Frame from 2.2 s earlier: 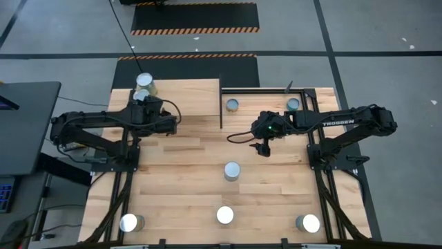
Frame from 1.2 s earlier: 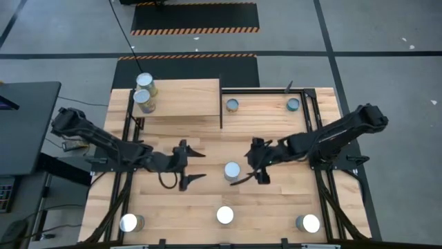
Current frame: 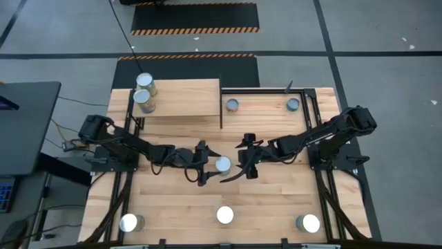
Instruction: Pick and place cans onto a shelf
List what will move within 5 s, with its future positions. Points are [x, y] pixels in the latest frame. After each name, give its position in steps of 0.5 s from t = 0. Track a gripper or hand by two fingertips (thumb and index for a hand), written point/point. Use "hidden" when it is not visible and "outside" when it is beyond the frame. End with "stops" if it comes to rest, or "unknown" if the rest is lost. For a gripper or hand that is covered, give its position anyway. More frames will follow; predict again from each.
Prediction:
tall can with silver lid: [223, 166] [222, 166] [223, 166] [223, 165] [222, 152] [213, 104] [207, 77] [207, 77] [208, 79] stops
robot's left gripper: [222, 156]/[223, 172] [227, 158]/[228, 168] [226, 156]/[227, 174] [225, 153]/[228, 171] [225, 152]/[227, 165] [213, 80]/[219, 94] [205, 69]/[208, 82] [210, 70]/[212, 81] [211, 71]/[213, 84] [212, 68]/[214, 82] [212, 60]/[214, 75]
robot's right gripper: [237, 165]/[236, 148] [240, 164]/[239, 148] [239, 162]/[240, 145] [239, 164]/[240, 147] [241, 162]/[242, 145] [242, 158]/[243, 141] [242, 154]/[243, 137] [240, 149]/[243, 133] stops

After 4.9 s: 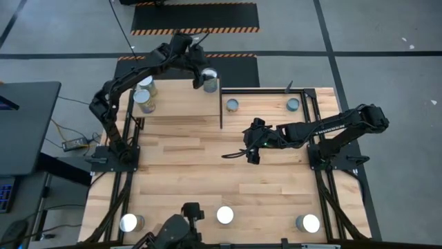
robot's left gripper: [212, 63]/[214, 78] [216, 82]/[213, 97] [222, 128]/[219, 146] [223, 164]/[218, 184] [219, 174]/[215, 194] [213, 183]/[209, 203] [211, 201]/[208, 223] [226, 204]/[223, 225] [229, 201]/[227, 223] [229, 207]/[227, 228] [231, 209]/[228, 230]
robot's right gripper: [240, 149]/[243, 133] [245, 149]/[247, 132] [266, 175]/[267, 157] [286, 208]/[287, 188] [308, 238]/[308, 216] [309, 238]/[313, 217] [268, 223]/[270, 202] [264, 214]/[266, 193] [266, 209]/[269, 189] stops

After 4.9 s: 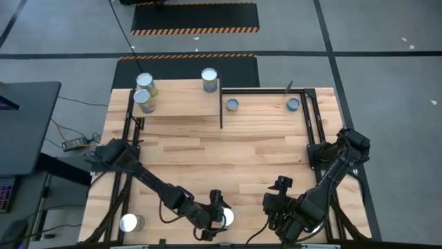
tall can with silver lid: [225, 216] [225, 215] [220, 193] [211, 142] [206, 107] [205, 98] [207, 101] [210, 102] stops
robot's left gripper: [231, 209]/[228, 230] [234, 208]/[231, 227] [228, 189]/[226, 206] [214, 122]/[213, 138] [210, 94]/[211, 108] [211, 93]/[211, 107] [213, 90]/[214, 104] [216, 90]/[217, 105] [216, 87]/[217, 103] [217, 88]/[218, 105] [210, 130]/[204, 150]
robot's right gripper: [265, 209]/[269, 189] [265, 209]/[270, 189] [263, 207]/[267, 187] [253, 187]/[256, 168] [251, 174]/[254, 154] [245, 166]/[247, 147] [240, 162]/[244, 144] [240, 162]/[243, 144] [240, 162]/[243, 144] [239, 160]/[242, 142] [239, 151]/[241, 134]

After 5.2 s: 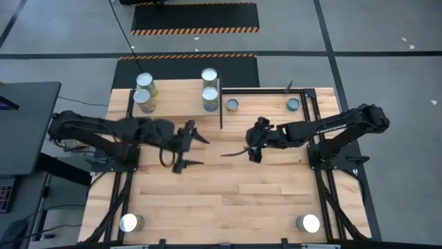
short teal can: [293, 104] [293, 104] [293, 104] [293, 105] [290, 106] [285, 110] [250, 148] [236, 169] [229, 172] stops
robot's left gripper: [209, 143]/[205, 162] [202, 162]/[200, 180] [205, 166]/[200, 184] [205, 158]/[198, 176] [204, 135]/[204, 152] [201, 122]/[203, 138] [196, 129]/[197, 145] [198, 141]/[196, 158] [212, 150]/[209, 166] [228, 151]/[224, 167] [238, 164]/[233, 179]
robot's right gripper: [244, 146]/[247, 131] [268, 120]/[279, 111] [279, 104]/[292, 105] [284, 104]/[291, 105] [287, 106]/[289, 106] [279, 111]/[279, 111] [249, 153]/[249, 153] [238, 175]/[238, 174] [236, 182]/[232, 172] [262, 180]/[260, 167] [269, 182]/[268, 170]

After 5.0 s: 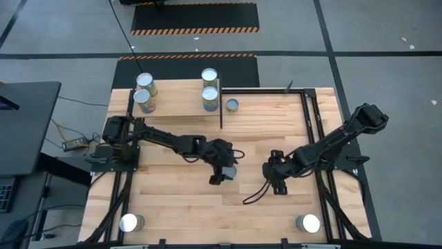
short teal can: [229, 172] [229, 172] [228, 171] [224, 169] [201, 156] [180, 113] [185, 90] [187, 89] stops
hand on the left: outside outside outside outside outside outside outside outside outside [150, 242]/[157, 225] [143, 246]/[145, 231]
robot's left gripper: [238, 164]/[233, 179] [234, 164]/[234, 179] [232, 163]/[234, 178] [230, 164]/[232, 176] [202, 150]/[202, 164] [182, 103]/[185, 117] [187, 79]/[190, 92] [188, 80]/[190, 91] [190, 80]/[192, 93] [193, 78]/[194, 92] [174, 77]/[179, 91]
robot's right gripper: [269, 182]/[268, 170] [265, 179]/[265, 166] [264, 177]/[265, 165] [264, 177]/[265, 165] [263, 177]/[264, 165] [259, 176]/[259, 164] [252, 169]/[251, 157] [250, 166]/[249, 154] stops

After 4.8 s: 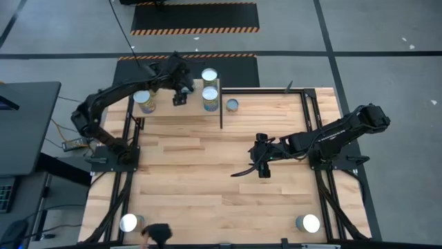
small can with grey lid: [232, 106] [232, 106] [232, 106] [232, 106] [232, 106] [232, 106] [232, 106] [232, 106] [233, 106] [235, 114] [233, 127]
hand on the left: [145, 247]/[147, 233] [141, 244]/[141, 228] [138, 246]/[137, 232] outside outside outside outside outside outside outside outside
robot's left gripper: [184, 77]/[187, 92] [174, 75]/[179, 86] [176, 69]/[181, 78] [180, 87]/[185, 93] [181, 81]/[186, 86] [184, 92]/[188, 99] [186, 117]/[189, 124] [190, 126]/[192, 135] stops
robot's right gripper: [249, 164]/[249, 152] [249, 163]/[248, 151] [249, 163]/[248, 151] [249, 163]/[248, 151] [249, 163]/[248, 151] [244, 134]/[245, 123] [234, 122]/[235, 116] [230, 107]/[230, 107] [234, 104]/[234, 104] [236, 119]/[236, 119] [234, 121]/[234, 121]

